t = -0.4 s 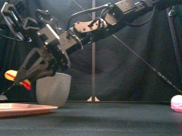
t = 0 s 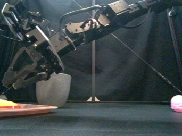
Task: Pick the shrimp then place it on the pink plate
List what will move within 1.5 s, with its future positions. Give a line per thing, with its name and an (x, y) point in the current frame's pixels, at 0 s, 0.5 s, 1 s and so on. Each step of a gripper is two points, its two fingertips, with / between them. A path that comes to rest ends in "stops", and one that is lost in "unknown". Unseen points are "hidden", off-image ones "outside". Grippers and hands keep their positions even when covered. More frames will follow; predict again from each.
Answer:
right gripper: (4, 85)/(14, 88) (23, 68)/(30, 72) (65, 44)/(68, 51) (94, 40)/(95, 47)

